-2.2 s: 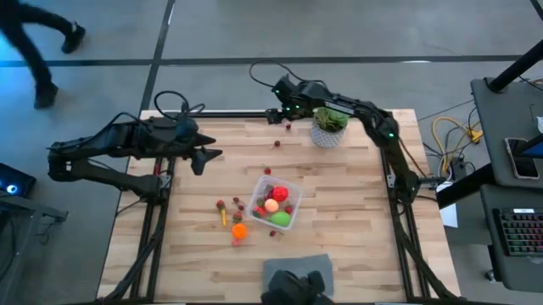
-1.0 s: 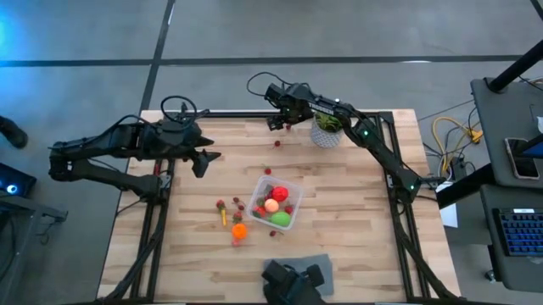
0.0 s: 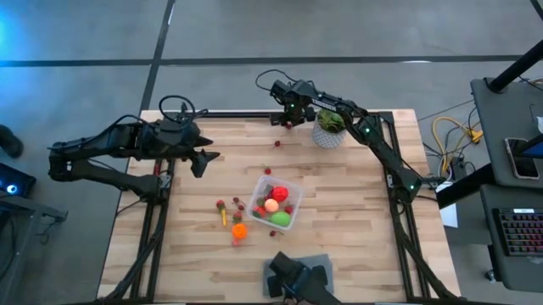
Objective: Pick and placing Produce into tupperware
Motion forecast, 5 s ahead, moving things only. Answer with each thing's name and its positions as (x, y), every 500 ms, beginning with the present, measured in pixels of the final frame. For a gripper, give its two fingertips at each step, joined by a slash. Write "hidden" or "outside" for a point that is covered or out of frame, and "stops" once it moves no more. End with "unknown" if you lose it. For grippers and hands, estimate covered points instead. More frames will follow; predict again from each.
dark red cherry: (288, 125) hidden hidden hidden (288, 200) stops
robot's left gripper: (213, 141)/(219, 152) (213, 141)/(219, 151) (213, 142)/(220, 153) (216, 143)/(222, 155) (216, 144)/(222, 155) (216, 144)/(222, 156) (213, 156)/(216, 170) (211, 178)/(209, 191) (209, 194)/(205, 206) (218, 195)/(217, 207) (225, 197)/(220, 209)
robot's right gripper: (286, 128)/(292, 127) (282, 126)/(286, 125) (280, 155)/(283, 151) (289, 192)/(291, 187) (287, 197)/(291, 187) (281, 161)/(291, 154) (272, 144)/(283, 138) (278, 158)/(289, 151) (278, 171)/(288, 162) (280, 172)/(290, 163) (286, 173)/(296, 163)

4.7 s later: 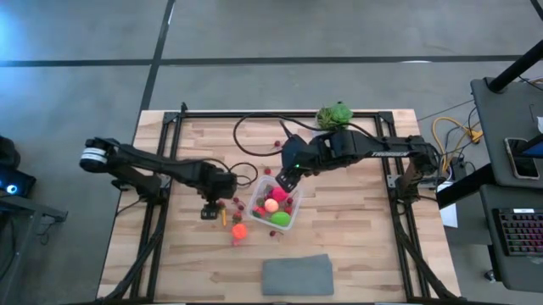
strawberry with green top: (221, 204) hidden hidden hidden hidden hidden (260, 182) (264, 191) stops
robot's left gripper: (222, 196)/(220, 208) (225, 199)/(219, 210) (224, 200)/(217, 210) (226, 201)/(221, 209) (226, 202)/(223, 207) (236, 191)/(233, 197) (263, 179)/(261, 187) (266, 189)/(267, 198) (267, 181)/(268, 196) (249, 174)/(249, 189) (235, 179)/(236, 193)
robot's right gripper: (284, 173)/(294, 163) (287, 173)/(297, 163) (288, 173)/(297, 163) (288, 172)/(297, 163) (288, 172)/(298, 163) (288, 173)/(298, 163) (310, 158)/(323, 151) (322, 168)/(334, 161) (323, 171)/(335, 164) (324, 167)/(337, 160) (307, 167)/(319, 161)

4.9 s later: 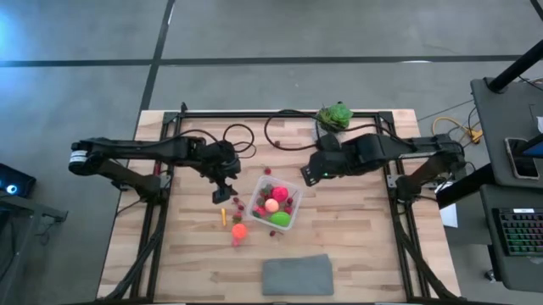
dark red cherry: (277, 143) (277, 143) (277, 143) (277, 143) (277, 143) (277, 143) (277, 143) (278, 143) hidden hidden (285, 186)
robot's left gripper: (237, 179)/(238, 193) (231, 173)/(232, 188) (226, 175)/(228, 189) (219, 177)/(221, 190) (215, 174)/(218, 187) (214, 172)/(217, 185) (214, 171)/(217, 185) (215, 171)/(218, 185) (215, 171)/(218, 185) (215, 171)/(218, 184) (219, 170)/(223, 184)
robot's right gripper: (312, 167)/(324, 161) (300, 160)/(312, 155) (291, 157)/(303, 155) (276, 152)/(287, 149) (271, 145)/(282, 141) (271, 145)/(281, 141) (275, 144)/(285, 141) (276, 144)/(283, 142) (278, 145)/(283, 143) (273, 145)/(276, 144) (290, 182)/(292, 178)

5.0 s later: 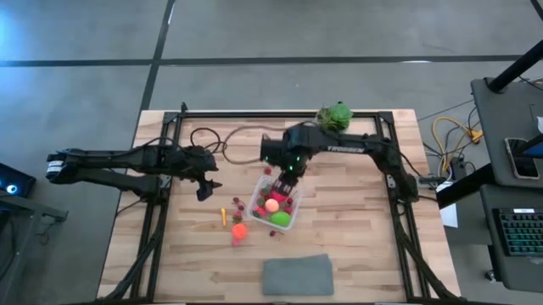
dark red cherry: (285, 186) (289, 203) stops
robot's left gripper: (219, 170)/(223, 184) (221, 172)/(224, 186) (221, 173)/(224, 187) (235, 166)/(235, 180) (266, 157)/(260, 171) (275, 159)/(268, 172) (273, 162)/(266, 174) (272, 165)/(266, 175) (270, 168)/(266, 174) (269, 168)/(267, 172) (268, 153)/(266, 157)
robot's right gripper: (290, 182)/(292, 178) (289, 201)/(291, 196) (280, 182)/(285, 171) (297, 138)/(308, 130) (323, 140)/(335, 133) (343, 143)/(354, 135) (355, 142)/(365, 135) stops

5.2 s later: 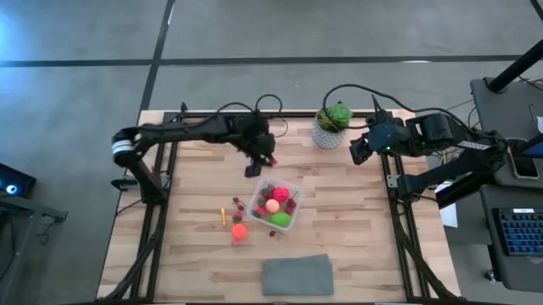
dark red cherry: (291, 202) (291, 202) (291, 202) (291, 202) hidden hidden hidden hidden hidden (304, 194) (304, 194)
dark red cherry: (293, 205) (293, 205) (293, 205) (293, 205) hidden hidden hidden hidden hidden (306, 197) (306, 197)
strawberry with green top: (265, 194) hidden hidden (265, 194) (267, 195) (268, 195) (277, 193) stops
small red berry: (273, 161) (272, 188) (268, 194) (266, 198) (267, 198) (268, 199) (279, 197) stops
clear plastic tupperware: (277, 203) (277, 203) (277, 203) (277, 203) (279, 203) (280, 203) (291, 198) stops
robot's left gripper: (273, 160)/(272, 165) (271, 189)/(270, 194) (264, 190)/(265, 202) (238, 204)/(237, 217) (242, 210)/(240, 223) (255, 215)/(253, 228) (266, 204)/(265, 216) (244, 210)/(242, 223) (233, 213)/(231, 225) (221, 227)/(219, 239) (218, 234)/(214, 248)
robot's right gripper: (351, 142)/(362, 136) (345, 150)/(355, 145) (325, 179)/(335, 174) (308, 213)/(317, 206) (289, 220)/(294, 215) (292, 222)/(294, 221) (294, 225)/(296, 223) (294, 228)/(296, 221) (290, 237)/(293, 226) (288, 258)/(290, 246) (273, 245)/(278, 235)

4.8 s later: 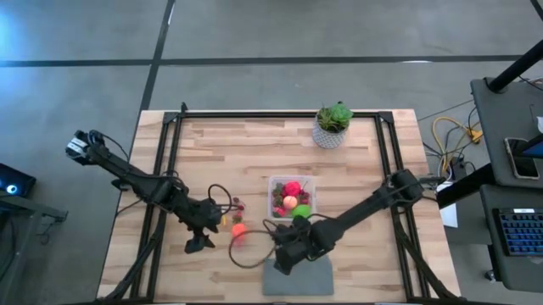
strawberry with green top: (277, 193) (277, 193) (280, 192) (283, 190) (286, 189) (288, 189) (288, 189) (288, 189) (281, 193) stops
robot's left gripper: (218, 234)/(215, 247) (223, 227)/(218, 242) (224, 225)/(218, 239) stops
robot's right gripper: (278, 251)/(283, 240) (268, 245)/(273, 234) (269, 239)/(275, 229) (270, 236)/(277, 227) (268, 238)/(275, 229) (276, 232)/(285, 226) (275, 242)/(285, 241) (270, 231)/(279, 233) (269, 231)/(278, 233) (269, 234)/(278, 236) (272, 241)/(281, 245)

